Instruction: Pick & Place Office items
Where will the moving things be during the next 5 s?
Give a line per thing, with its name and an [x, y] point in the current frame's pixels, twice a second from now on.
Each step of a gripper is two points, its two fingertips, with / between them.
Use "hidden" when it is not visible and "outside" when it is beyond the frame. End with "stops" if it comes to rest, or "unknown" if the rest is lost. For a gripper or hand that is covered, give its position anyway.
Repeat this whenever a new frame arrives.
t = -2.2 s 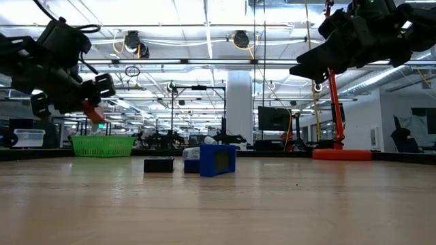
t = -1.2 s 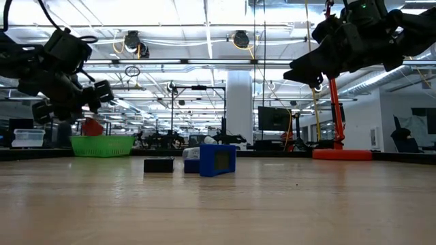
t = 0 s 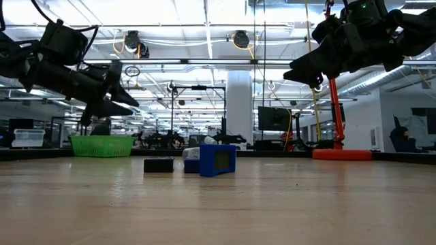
blue digital timer: [218, 160] [218, 160] [218, 160] [218, 160] [218, 160] [220, 158] [224, 150] [235, 131] [248, 100] [248, 84] [247, 79]
robot's left gripper: [134, 113]/[139, 105] [141, 100]/[145, 93] [138, 102]/[144, 92] [146, 86]/[152, 69] [148, 77]/[152, 62] [148, 77]/[152, 62] [148, 78]/[152, 63] [148, 78]/[152, 62] [151, 70]/[150, 54] [192, 59]/[193, 50] [226, 76]/[229, 71]
robot's right gripper: [288, 68]/[282, 79] [282, 80]/[274, 87] [259, 90]/[243, 95] [237, 134]/[219, 135] [232, 147]/[215, 146] [233, 156]/[219, 154] [231, 159]/[225, 157] [244, 125]/[239, 124] [259, 105]/[257, 105] [254, 86]/[253, 88] [253, 85]/[252, 86]

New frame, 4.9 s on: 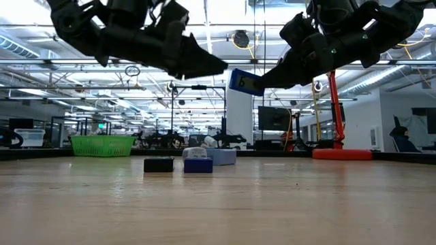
blue digital timer: [248, 83] [244, 64] [242, 61] [242, 63] [240, 61] [198, 54] [81, 21] hidden hidden hidden hidden
robot's left gripper: [224, 70]/[227, 64] [231, 68]/[233, 62] [233, 58]/[235, 51] [233, 57]/[235, 52] [232, 50]/[233, 48] [203, 41]/[203, 37] [98, 14]/[94, 1] outside outside outside outside
robot's right gripper: [254, 86]/[253, 88] [249, 69]/[248, 71] [249, 66]/[248, 68] [249, 66]/[248, 68] [253, 69]/[250, 74] [279, 43]/[273, 51] [288, 35]/[282, 43] [288, 32]/[282, 40] stops

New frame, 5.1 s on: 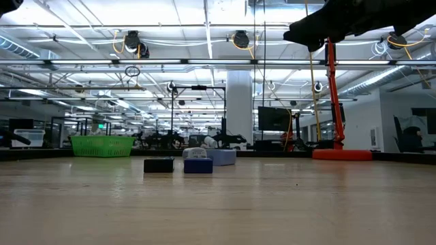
pale blue case: [215, 157] [215, 157] [215, 157] [215, 157] [215, 157] [213, 157] [204, 157] [204, 157] [203, 157] [199, 157] [194, 157]
small clear plastic container: [195, 157] [195, 157] [195, 157] [195, 157] [195, 157] [195, 157] [194, 157] [194, 157] [193, 157] [190, 157] [185, 157]
robot's left gripper: outside [63, 16]/outside outside [177, 50]/[179, 38] [160, 63]/[160, 46] stops
robot's right gripper: [288, 32]/[282, 40] [288, 30]/[282, 38] [288, 30]/[282, 37] [279, 44]/[273, 51] [252, 114]/[247, 115] [235, 155]/[233, 152] [260, 146]/[241, 155] [225, 139]/[218, 136] [220, 158]/[213, 152] [228, 164]/[217, 159] [218, 159]/[213, 156]

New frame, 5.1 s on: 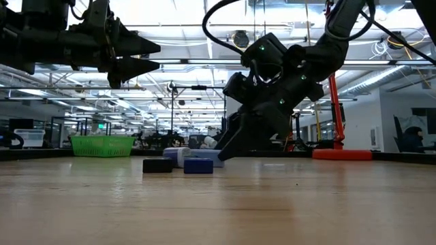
pale blue case: [193, 157] [191, 157] [189, 158] [187, 158] [187, 158] [187, 158] [189, 158] [198, 157] [198, 157] [200, 157] [200, 118]
flat black box: [157, 165] [157, 165] [157, 165] [157, 165] [157, 165] [157, 165] [154, 165] [134, 166] stops
small clear plastic container: [184, 157] [182, 157] [179, 157] [178, 157] [178, 157] [178, 157] [173, 157] [140, 155] stops
robot's left gripper: [160, 64]/[161, 47] [160, 63]/[161, 47] [160, 64]/[161, 47] [181, 86]/[188, 75] [205, 125]/[215, 122] [204, 143]/[208, 146] [199, 157]/[204, 161] [204, 160]/[209, 164] [204, 159]/[209, 164] [205, 159]/[209, 163] [211, 133]/[217, 133]
robot's right gripper: [218, 159]/[213, 156] [216, 159]/[215, 157] [217, 156]/[220, 153] [234, 93]/[230, 99] [282, 31]/[272, 43] [292, 30]/[282, 41] [292, 31]/[282, 43] stops

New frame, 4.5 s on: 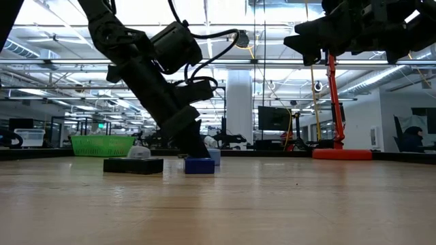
pale blue case: [200, 157] [200, 118] [201, 80] [174, 63] [134, 90] [117, 102] [104, 112] hidden hidden hidden hidden
robot's left gripper: [205, 159]/[209, 163] [211, 133]/[217, 133] [202, 84]/[211, 79] [180, 65]/[187, 59] [135, 93]/[147, 88] [108, 106]/[123, 102] [101, 121]/[118, 117] [102, 128]/[120, 123] [130, 123]/[144, 115] [155, 94]/[163, 79] [164, 63]/[167, 44]
robot's right gripper: [292, 33]/[282, 44] [292, 34]/[282, 45] [292, 34]/[282, 45] [292, 35]/[282, 46] [292, 32]/[282, 44] [292, 31]/[281, 42] [290, 33]/[280, 44] [290, 35]/[281, 45] [290, 35]/[281, 46] [287, 47]/[279, 57] [269, 64]/[261, 73]

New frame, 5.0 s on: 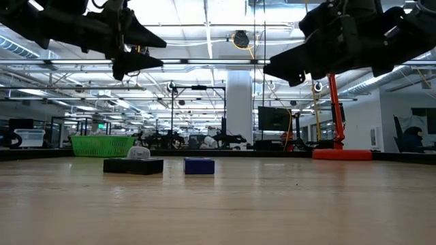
dark blue box: [200, 166] [200, 166] [200, 166] [200, 166] [200, 166] [200, 166] [200, 166] [200, 166] [200, 166] [201, 160] [200, 127]
robot's left gripper: [164, 63]/[167, 44] [167, 74]/[170, 56] [195, 97]/[193, 81] [207, 122]/[212, 119] [195, 135]/[208, 126] [196, 126]/[210, 123] [201, 159]/[205, 168] [200, 167]/[208, 172] [201, 166]/[209, 171] [202, 168]/[208, 171] [206, 135]/[214, 123]
robot's right gripper: [269, 64]/[261, 73] [258, 78]/[249, 83] [266, 60]/[257, 66] [270, 56]/[261, 62] [271, 57]/[262, 64] stops

